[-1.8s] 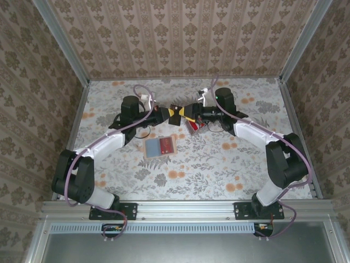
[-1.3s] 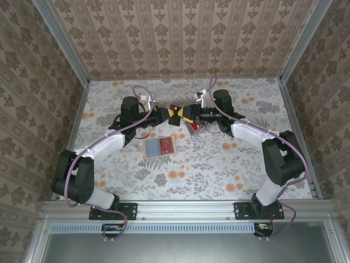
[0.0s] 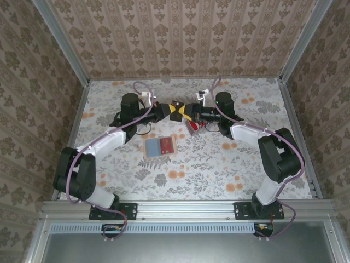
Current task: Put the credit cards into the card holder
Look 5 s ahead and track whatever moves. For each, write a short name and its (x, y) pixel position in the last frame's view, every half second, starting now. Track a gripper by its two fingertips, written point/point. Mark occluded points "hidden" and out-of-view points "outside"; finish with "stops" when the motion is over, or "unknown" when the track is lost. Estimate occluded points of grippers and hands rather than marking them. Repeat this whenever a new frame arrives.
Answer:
black credit card: (177, 111) (177, 121) (172, 134) (165, 145) (163, 146) stops
robot's left gripper: (174, 109)/(174, 109) (166, 117)/(168, 115) (145, 135)/(149, 133) (142, 147)/(146, 145) (143, 150)/(144, 150) stops
robot's right gripper: (179, 111)/(180, 112) (181, 118)/(181, 118) (171, 141)/(172, 141) (168, 144)/(168, 144) (165, 143)/(165, 144) (165, 145)/(165, 145) (164, 144)/(165, 144) (165, 143)/(165, 143) (166, 143)/(166, 143) (165, 144)/(165, 144) (164, 145)/(164, 146)

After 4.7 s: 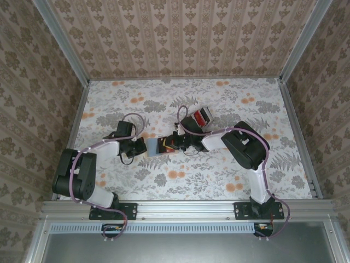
beige card holder: (162, 146) (162, 147) (162, 148) (163, 148) (166, 147) (168, 146) stops
robot's left gripper: (145, 150)/(145, 150) (145, 150)/(145, 150) (145, 150)/(145, 150) (147, 150)/(147, 150) (149, 150)/(149, 150) (151, 149)/(151, 149) (152, 150)/(152, 150) (154, 151)/(154, 151) (151, 154)/(151, 154) (148, 133)/(148, 133) (154, 136)/(154, 136)
robot's right gripper: (164, 145)/(164, 145) (164, 146)/(164, 146) (164, 147)/(164, 147) (164, 146)/(164, 147) (165, 146)/(165, 146) (165, 146)/(167, 146) (169, 145)/(172, 145) (167, 146)/(169, 146) (167, 147)/(169, 147) (179, 152)/(180, 151) (184, 156)/(186, 155)

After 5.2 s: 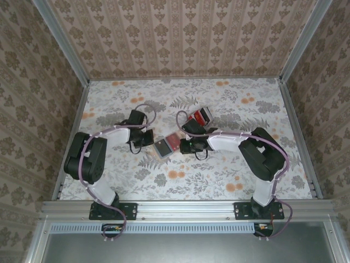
black credit card: (162, 148) (163, 151) (166, 151) (166, 151) (166, 151) (171, 150) (177, 148) stops
robot's left gripper: (151, 142)/(151, 142) (150, 152)/(150, 152) (156, 158)/(156, 158) (148, 142)/(148, 142) (149, 128)/(149, 128) (141, 140)/(141, 140) (143, 137)/(143, 137) (148, 131)/(148, 131) (157, 129)/(157, 129) (158, 133)/(158, 133) (159, 131)/(159, 131)
robot's right gripper: (182, 149)/(184, 149) (173, 140)/(175, 140) (166, 137)/(168, 137) (171, 141)/(173, 141) (159, 166)/(161, 165) (178, 161)/(180, 160) (190, 151)/(193, 151) (198, 127)/(206, 127) (207, 109)/(217, 110) (207, 107)/(217, 107) (206, 111)/(215, 111)

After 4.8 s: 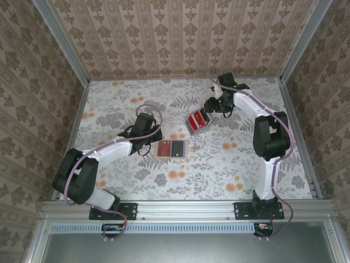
robot's left gripper: (159, 132)/(159, 132) (161, 128)/(161, 128) (170, 126)/(170, 126) (179, 124)/(180, 124) (185, 128)/(186, 128) (186, 129)/(187, 129) (186, 128)/(188, 128) (187, 128)/(188, 127) (187, 128)/(188, 128) (187, 128)/(188, 128) (187, 132)/(188, 132)
robot's right gripper: (207, 110)/(216, 111) (206, 110)/(215, 109) (203, 110)/(212, 110) (202, 113)/(209, 113) (200, 113)/(208, 113) (200, 115)/(208, 115) (200, 113)/(208, 114) (203, 113)/(207, 113) (205, 113)/(207, 113) (203, 114)/(210, 115) (200, 115)/(207, 116)

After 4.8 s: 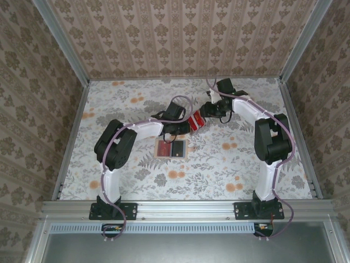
black credit card: (203, 114) (203, 114) (204, 113) (205, 112) (206, 111) (194, 121) (179, 144) (179, 152) (179, 150) (180, 149) (177, 147)
robot's left gripper: (187, 130)/(188, 130) (187, 132)/(188, 131) (187, 132)/(188, 131) (186, 132)/(188, 131) (186, 126)/(188, 126) (171, 130)/(172, 129) (154, 141)/(155, 141) (154, 151)/(154, 151) (158, 153)/(158, 153) stops
robot's right gripper: (201, 115)/(207, 115) (200, 116)/(206, 116) (201, 114)/(205, 115) (206, 113)/(206, 113) (208, 109)/(208, 109) (198, 116)/(199, 116) (181, 143)/(181, 143) (179, 151)/(179, 151) (179, 149)/(180, 149) (180, 148)/(180, 148) (177, 146)/(177, 146)

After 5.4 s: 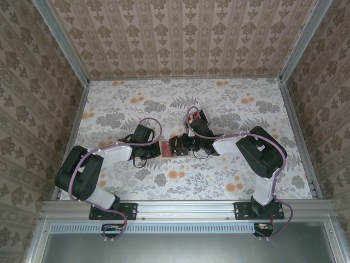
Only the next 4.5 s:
beige card holder: (175, 148) (178, 150) (181, 151) (181, 151) (182, 152) (183, 153) (183, 153) (182, 152) (180, 151) (177, 151)
black credit card: (176, 145) (178, 147) (180, 149) (179, 150) (175, 153) (174, 153) (174, 153) (175, 153) (176, 153) hidden
robot's left gripper: (158, 153)/(158, 153) (158, 153)/(158, 153) (159, 153)/(159, 153) (160, 152)/(160, 152) (163, 151)/(163, 151) (164, 151)/(164, 151) (164, 151)/(164, 151) (164, 151)/(164, 151) (165, 150)/(165, 150) (159, 154)/(159, 154)
robot's right gripper: (176, 144)/(176, 144) (172, 147)/(176, 148) (179, 146)/(186, 146) (184, 147)/(186, 147) (180, 151)/(182, 151) (180, 150)/(182, 149) (205, 149)/(212, 149) (203, 148)/(205, 148) (187, 140)/(189, 140) (169, 148)/(171, 148)

